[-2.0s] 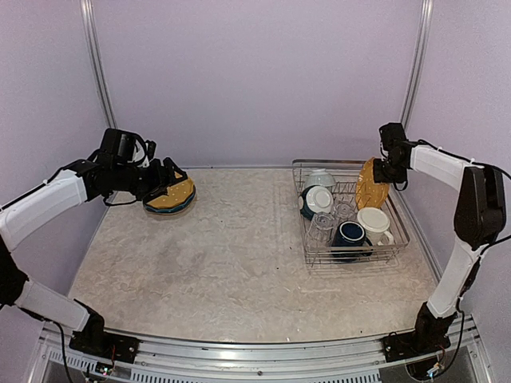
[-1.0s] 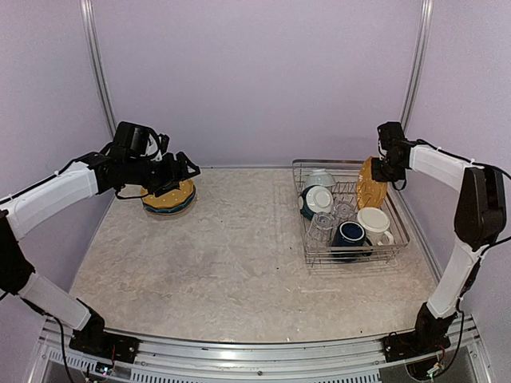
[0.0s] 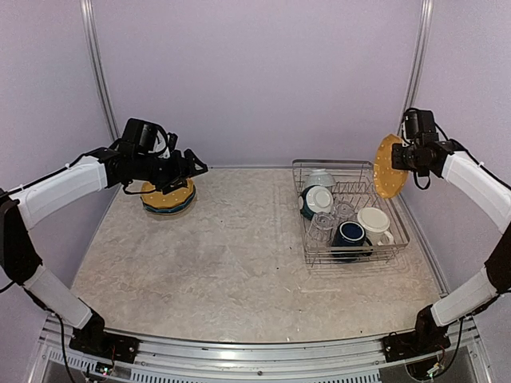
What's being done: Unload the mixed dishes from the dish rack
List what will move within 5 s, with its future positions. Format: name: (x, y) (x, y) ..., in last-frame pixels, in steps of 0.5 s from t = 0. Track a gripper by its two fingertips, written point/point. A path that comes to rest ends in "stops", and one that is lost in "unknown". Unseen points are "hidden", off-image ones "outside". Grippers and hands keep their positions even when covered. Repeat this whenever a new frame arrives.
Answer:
yellow polka-dot plate: (390, 166) (356, 157) (304, 164) (278, 168) (267, 174) (263, 179) (250, 183) (208, 181) (176, 180) (166, 183) (164, 185)
robot's left gripper: (187, 182)/(207, 169) (196, 185)/(214, 170) (222, 187)/(234, 166) (236, 196)/(246, 176) (241, 191)/(246, 181) (241, 190)/(244, 185) (229, 193)/(231, 188) (191, 194)/(194, 189) (150, 193)/(152, 188) stops
robot's right gripper: (400, 157)/(406, 157) (373, 150)/(377, 152) (321, 158)/(324, 160) (295, 165)/(296, 168) (286, 170)/(288, 173) (285, 172)/(286, 176) (279, 164)/(286, 177) (282, 166)/(295, 178) (304, 160)/(322, 170) (319, 169)/(341, 176) (329, 168)/(355, 173)

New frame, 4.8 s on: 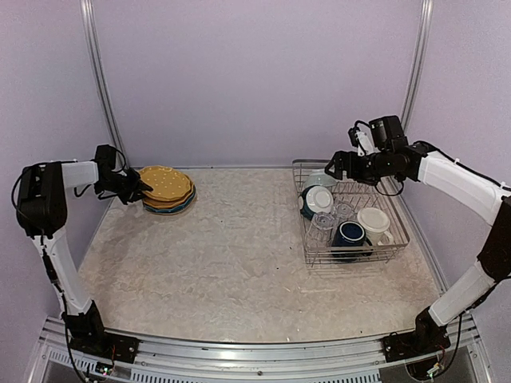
clear drinking glass: (320, 230) (320, 230) (320, 230) (320, 230) (320, 230) (320, 230) (320, 230) (320, 230) (320, 229) (321, 216) (305, 203)
robot's left gripper: (149, 194)/(151, 189) (146, 198)/(154, 183) (139, 198)/(155, 179) (136, 187)/(154, 165) (164, 195)/(185, 175) (176, 207)/(201, 191) (181, 208)/(207, 190) (182, 208)/(208, 190) (184, 204)/(210, 187) (186, 204)/(212, 187) (204, 197)/(225, 175)
robot's right gripper: (326, 170)/(351, 175) (328, 180)/(354, 184) (324, 196)/(351, 197) (328, 198)/(356, 198) (325, 181)/(353, 182) (321, 193)/(346, 192) (314, 212)/(338, 208) (311, 226)/(335, 221) (312, 226)/(330, 221) (316, 211)/(335, 207) (305, 177)/(322, 178)

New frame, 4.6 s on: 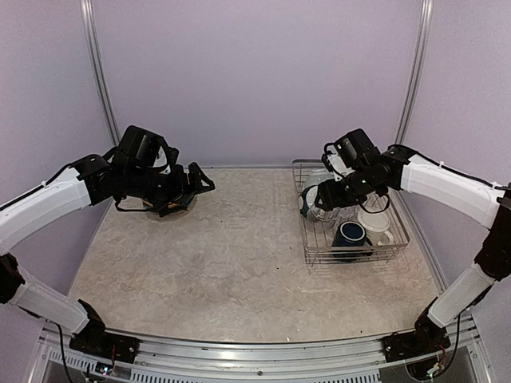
clear drinking glass: (322, 211) (299, 200) (276, 189) (262, 184) (263, 183) (242, 198) (176, 214) (123, 222) (115, 224) stops
robot's left gripper: (187, 204)/(213, 187) (218, 195)/(234, 171) (245, 193)/(252, 166) (256, 187)/(258, 173) (257, 176)/(257, 174) (241, 186)/(242, 185) (177, 203)/(178, 202) (128, 213)/(129, 213) (121, 212)/(122, 212) (125, 218)/(126, 217) (119, 220)/(130, 213)
robot's right gripper: (317, 203)/(336, 200) (292, 174)/(306, 177) (278, 166)/(284, 173) (267, 174)/(271, 181) (268, 172)/(271, 179) (266, 185)/(280, 194) (270, 186)/(292, 192) (283, 181)/(311, 186) (298, 176)/(329, 176) (306, 186)/(336, 183) (314, 182)/(346, 179)

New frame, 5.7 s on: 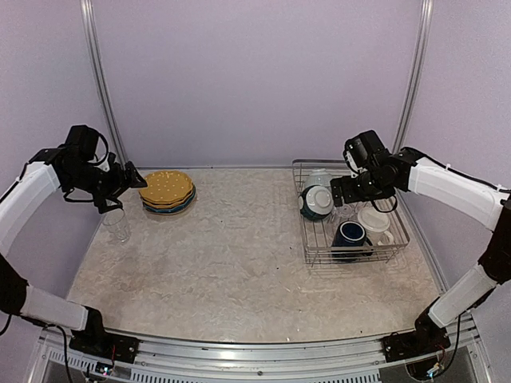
clear drinking glass: (342, 217) (342, 217) (342, 217) (341, 217) (333, 207) (325, 196) (307, 188) (287, 187) (275, 191) (268, 195) (216, 200)
robot's left gripper: (122, 204)/(146, 184) (153, 204)/(178, 187) (161, 204)/(187, 188) (168, 208)/(194, 193) (174, 207)/(201, 192) (191, 205)/(214, 187) (233, 193)/(245, 166) (262, 196)/(267, 170) (270, 187)/(271, 173) (268, 182)/(269, 179) (234, 190)/(235, 188)
robot's right gripper: (334, 196)/(365, 192) (335, 204)/(365, 199) (334, 211)/(362, 206) (333, 214)/(354, 208) (337, 205)/(358, 200) (331, 183)/(350, 184) (306, 172)/(315, 180) (289, 175)/(295, 183) (275, 179)/(279, 188) (274, 178)/(279, 188) (275, 185)/(288, 194)

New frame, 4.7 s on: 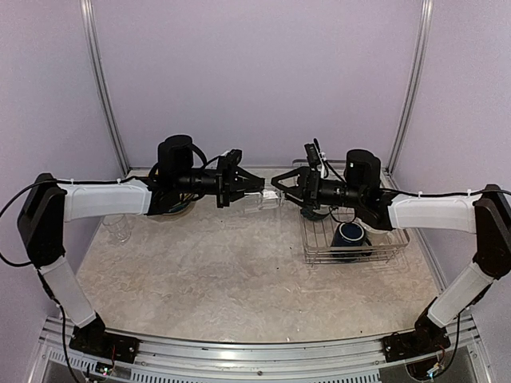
clear drinking glass: (263, 199) (191, 201) (121, 203) (104, 204) (104, 209) (110, 215) stops
robot's left gripper: (263, 186)/(263, 183) (211, 191)/(212, 190) (130, 194)/(132, 193) (111, 199)/(112, 199) (113, 203)/(115, 203) (117, 207)/(120, 206) (112, 210)/(126, 204) (109, 186)/(129, 174) (136, 200)/(157, 186) (153, 205)/(175, 193) (154, 211)/(177, 199)
robot's right gripper: (273, 182)/(281, 193) (277, 189)/(292, 197) (280, 190)/(296, 198) (284, 191)/(300, 199) (286, 190)/(303, 198) (286, 190)/(303, 198) (286, 191)/(303, 199) (292, 192)/(312, 198) (317, 187)/(340, 196) (328, 164)/(345, 182) (323, 166)/(335, 188)

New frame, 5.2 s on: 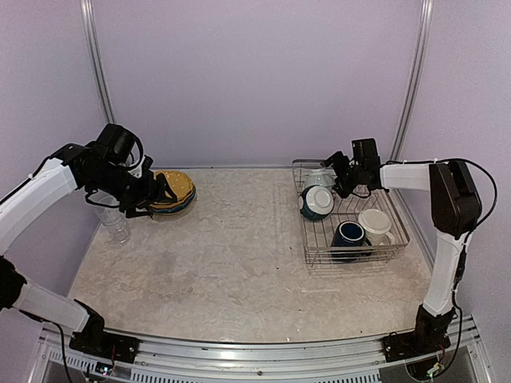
pale green bowl: (319, 180) (318, 179) (316, 179) (317, 179) (318, 178) (308, 175) (308, 175) (308, 175) (309, 172) (306, 154) (266, 175)
robot's left gripper: (154, 212)/(176, 200) (153, 213)/(176, 202) (154, 214)/(177, 203) (155, 213)/(178, 202) (155, 213)/(178, 202) (158, 214)/(181, 203) (160, 216)/(183, 205) (160, 216)/(183, 205) (162, 216)/(186, 205) (163, 216)/(187, 206) (162, 205)/(182, 188)
robot's right gripper: (322, 164)/(333, 187) (321, 160)/(333, 182) (317, 167)/(334, 185) (317, 167)/(329, 182) (319, 165)/(330, 178) (322, 147)/(330, 159) (311, 155)/(323, 170) (306, 161)/(311, 167) (307, 163)/(307, 163) (311, 138)/(311, 138) (265, 180)/(266, 179)

